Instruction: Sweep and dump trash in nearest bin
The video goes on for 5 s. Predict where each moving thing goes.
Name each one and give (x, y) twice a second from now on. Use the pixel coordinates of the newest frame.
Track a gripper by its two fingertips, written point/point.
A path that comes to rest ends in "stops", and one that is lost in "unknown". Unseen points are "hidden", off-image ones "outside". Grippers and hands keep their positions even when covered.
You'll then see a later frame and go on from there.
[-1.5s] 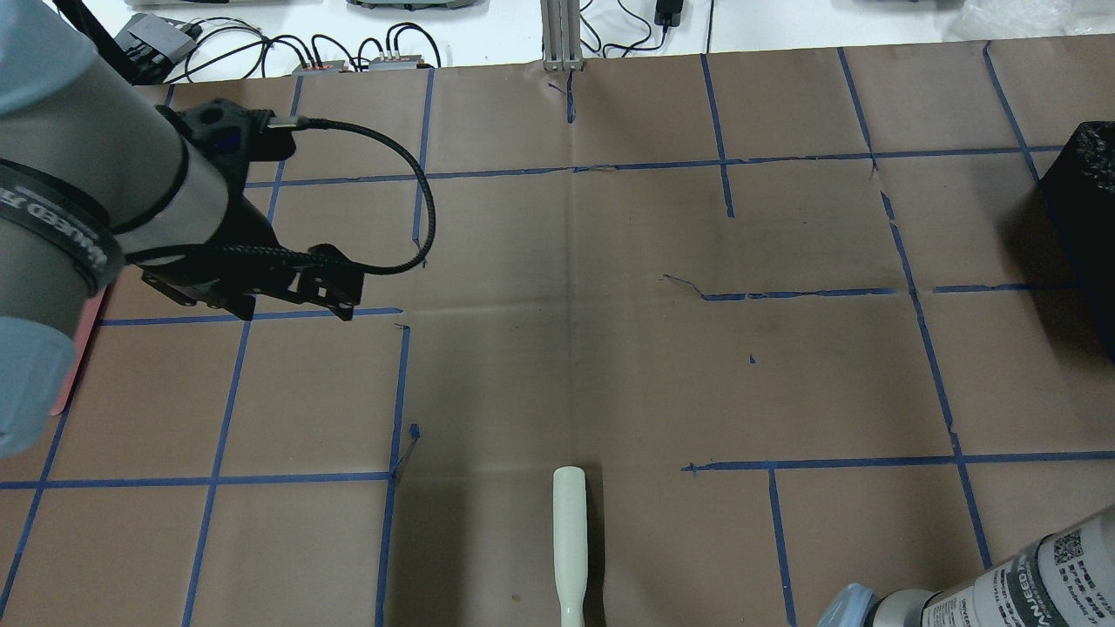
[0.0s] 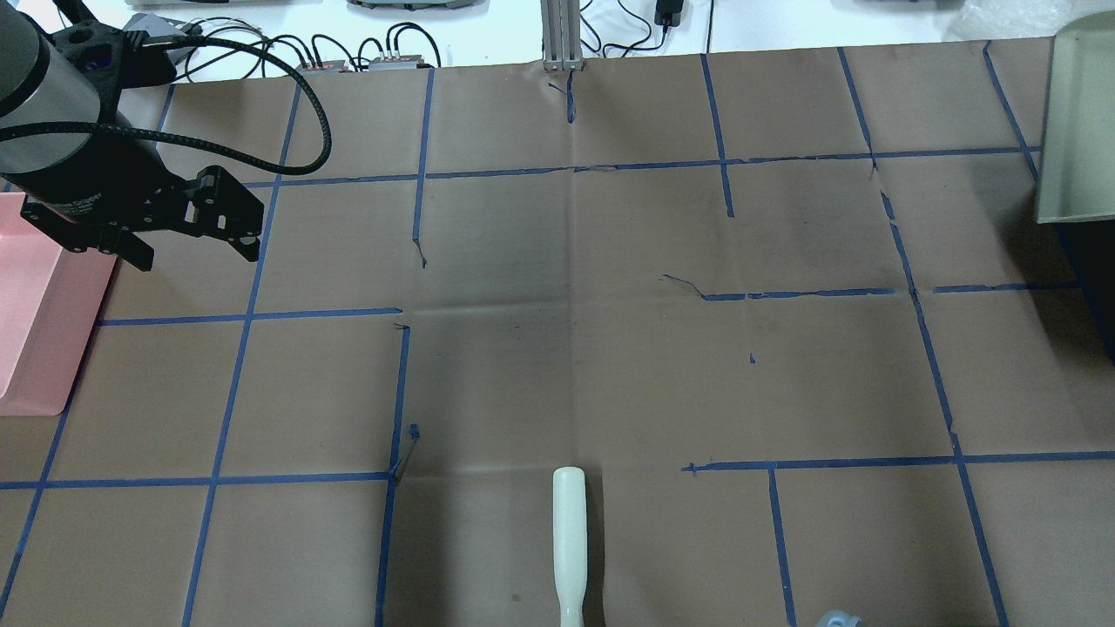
pale green dustpan: (1098, 122) (991, 124) (865, 141) (724, 169) (605, 193) (554, 204) (548, 207) (542, 211) (547, 213) stops
robot's left gripper: (154, 262)/(252, 253) (152, 259)/(251, 250) (155, 243)/(253, 234) (180, 214)/(276, 212) (211, 219)/(304, 217) (218, 212)/(312, 209) (217, 218)/(310, 212) stops
robot's right gripper: outside outside (950, 185)/(969, 164) (785, 223)/(809, 210) (636, 235)/(661, 227) (550, 262)/(573, 258) (540, 263)/(562, 260) (541, 256)/(563, 254) (546, 259)/(567, 256) (544, 235)/(601, 231) (596, 209)/(665, 197)

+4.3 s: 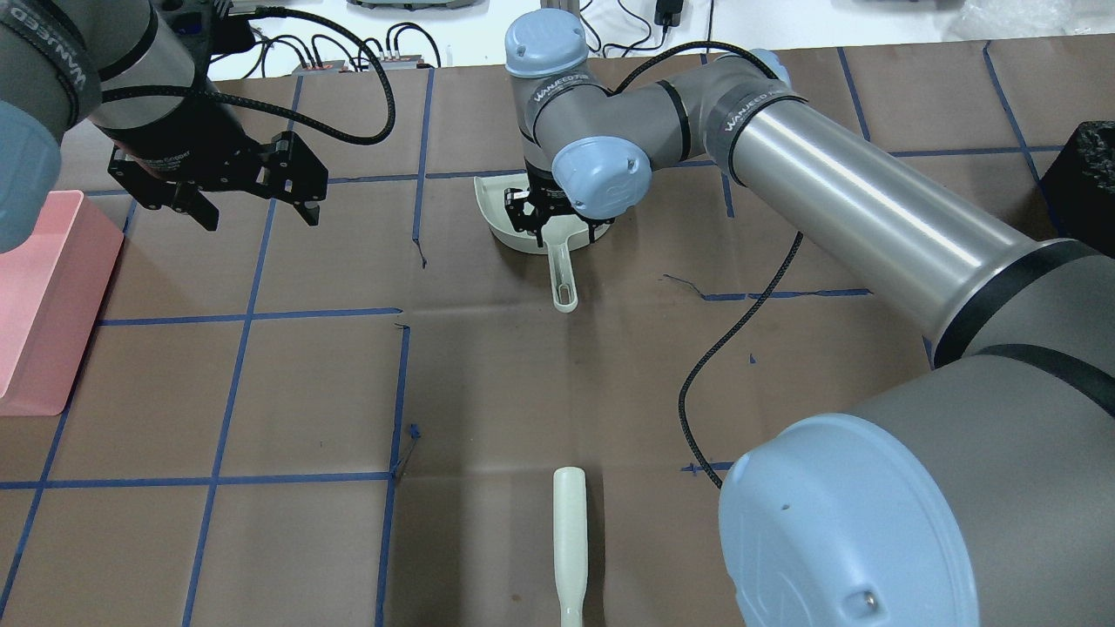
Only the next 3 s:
robot's right gripper: (546, 244)/(586, 241) (564, 220)/(630, 212) (642, 200)/(715, 184) (715, 199)/(797, 182) (753, 229)/(843, 211) (795, 214)/(890, 203) (797, 215)/(893, 204)

